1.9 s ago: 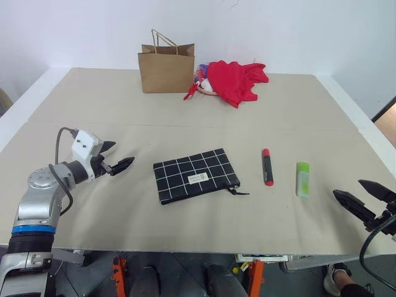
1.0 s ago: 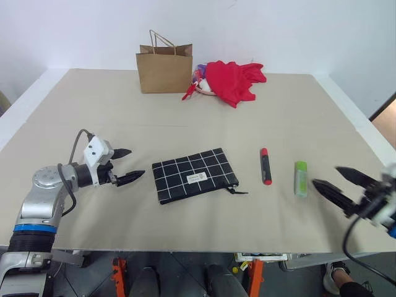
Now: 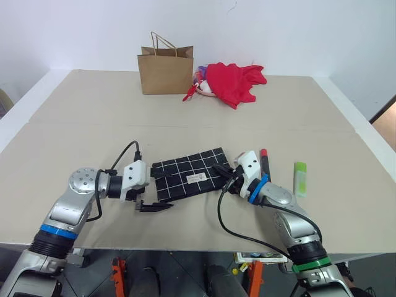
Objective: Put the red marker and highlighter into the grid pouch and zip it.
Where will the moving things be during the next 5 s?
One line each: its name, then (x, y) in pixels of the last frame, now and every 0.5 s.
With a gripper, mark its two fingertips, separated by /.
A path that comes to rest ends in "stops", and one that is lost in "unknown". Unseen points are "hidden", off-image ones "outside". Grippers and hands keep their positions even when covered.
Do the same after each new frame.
black grid-pattern zipper pouch: (196, 175) (196, 175) (196, 173) (198, 170) (201, 170) (202, 170) (201, 169) (202, 168) (204, 169) (210, 168) (217, 166)
left gripper: (172, 175)/(174, 205) (167, 179)/(165, 209) (177, 179)/(175, 198) (179, 186)/(178, 189) (189, 183)/(184, 185) (190, 183)/(185, 184) (188, 181)/(184, 182) (190, 178)/(186, 180) (192, 178)/(187, 179) (197, 177)/(192, 179) (202, 176)/(198, 178)
right gripper: (215, 165)/(212, 168) (214, 164)/(212, 168) (215, 164)/(212, 168) (222, 153)/(212, 159) (242, 171)/(227, 197) (236, 177)/(222, 204) (248, 177)/(233, 202) (246, 182)/(236, 199) (238, 189)/(236, 192) (213, 182)/(210, 186) (194, 180)/(192, 183)

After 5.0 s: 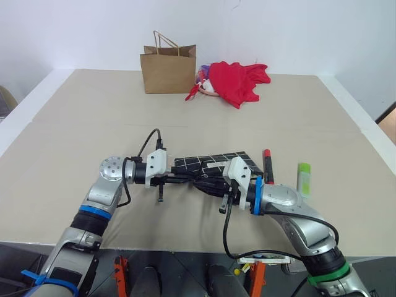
red and black marker: (267, 167) (267, 167) (268, 167) (269, 167) (258, 170) (247, 174) (244, 176) (239, 178) (228, 172) (222, 169) (224, 170)
left gripper: (202, 176)/(198, 178) (201, 174)/(197, 177) (198, 171)/(195, 174) (196, 164)/(193, 167) (195, 166)/(192, 168) (194, 169)/(191, 171) (199, 169)/(196, 171) (203, 169)/(200, 171) (198, 169)/(194, 171) stops
right gripper: (194, 180)/(192, 183) (229, 179)/(220, 192) (263, 168)/(250, 180) (271, 170)/(260, 173) (263, 171)/(257, 177) (254, 173)/(252, 184) (252, 173)/(250, 185) (245, 174)/(244, 186) (272, 172)/(262, 189) (307, 174)/(286, 185) (314, 180)/(296, 182)

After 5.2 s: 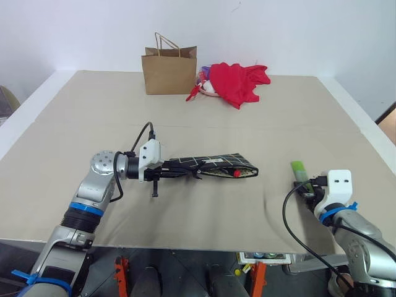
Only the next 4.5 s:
green highlighter: (303, 178) (278, 151) (253, 157) (239, 172) hidden hidden hidden hidden hidden hidden
left gripper: (196, 170)/(193, 172) (196, 170)/(193, 172) (198, 172)/(195, 174) (201, 173)/(198, 176) (202, 173)/(199, 176) (202, 172)/(198, 174) (201, 170)/(198, 172) (196, 166)/(193, 173) (188, 159)/(187, 173) (180, 148)/(184, 171)
right gripper: (306, 181)/(295, 183) (286, 152)/(273, 160) (258, 155)/(251, 167) (240, 166)/(237, 179) (225, 167)/(222, 178) (214, 168)/(211, 176) (203, 169)/(201, 174) (218, 170)/(216, 175) (249, 168)/(245, 176) (274, 158)/(264, 173)

